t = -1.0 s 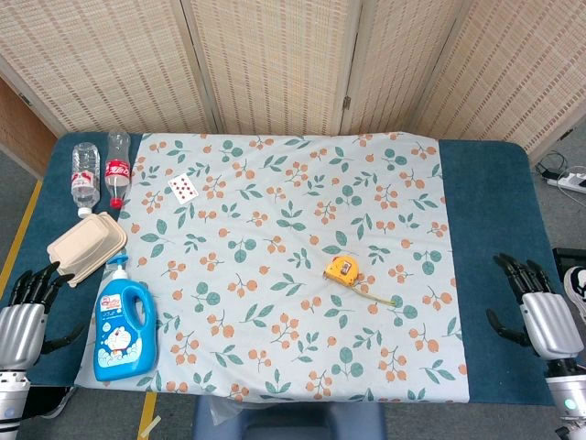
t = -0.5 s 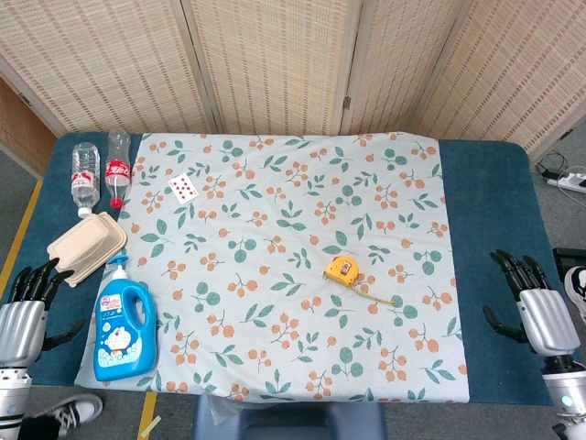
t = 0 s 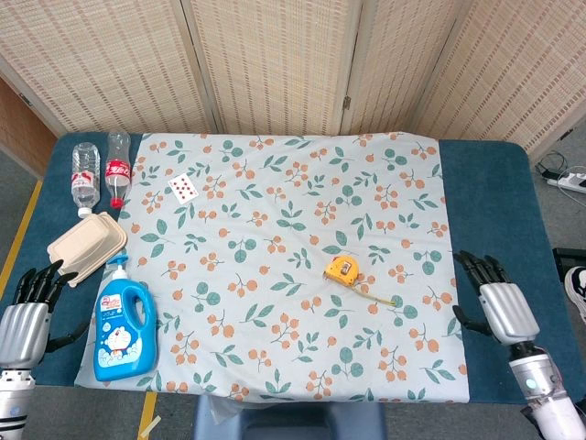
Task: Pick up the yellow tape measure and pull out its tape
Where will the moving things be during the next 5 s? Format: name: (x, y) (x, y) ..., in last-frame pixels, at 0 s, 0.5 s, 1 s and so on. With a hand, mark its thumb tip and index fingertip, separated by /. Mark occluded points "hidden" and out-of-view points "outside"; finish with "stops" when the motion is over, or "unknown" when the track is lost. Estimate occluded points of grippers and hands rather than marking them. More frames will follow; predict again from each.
yellow tape measure: (342, 270) (342, 270) (342, 270) (344, 269) (347, 268) (347, 268) (335, 268) (306, 263) (276, 267) (261, 272) (261, 274)
left hand: (88, 323)/(77, 274) (86, 325)/(75, 276) (80, 327)/(69, 279) (79, 329)/(68, 281) (82, 330)/(69, 281) (82, 331)/(69, 281) (107, 322)/(97, 271) (169, 299)/(166, 244) (228, 292)/(233, 235) (255, 295)/(268, 239) (258, 290)/(269, 234)
right hand: (454, 306)/(454, 254) (385, 293)/(378, 247) (342, 286)/(335, 238) (342, 281)/(335, 236) (350, 282)/(342, 239) (347, 282)/(338, 247) (333, 281)/(327, 250) (302, 278)/(300, 243) (271, 283)/(271, 247) (257, 289)/(256, 254) (256, 291)/(254, 256)

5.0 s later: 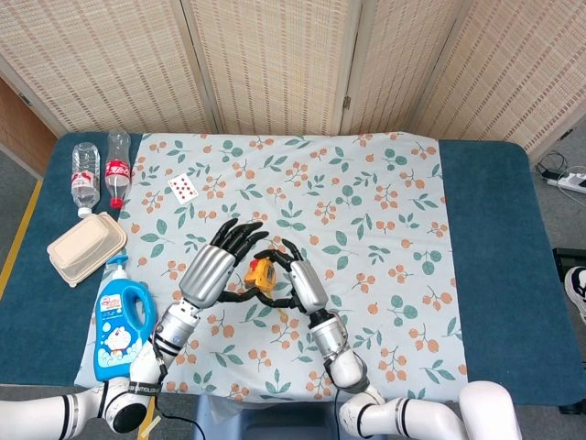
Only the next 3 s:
yellow tape measure: (261, 274) (263, 275) (264, 274) (268, 271) (275, 266) (310, 260) (363, 266)
left hand: (258, 290)/(268, 234) (256, 290)/(267, 238) (254, 279)/(263, 243) (243, 266)/(250, 264) (231, 261)/(236, 261) (189, 247)/(195, 244) (137, 234)/(144, 231)
right hand: (256, 291)/(255, 256) (256, 291)/(256, 257) (258, 290)/(258, 255) (261, 288)/(260, 252) (269, 283)/(269, 247) (305, 276)/(304, 241) (357, 282)/(356, 248)

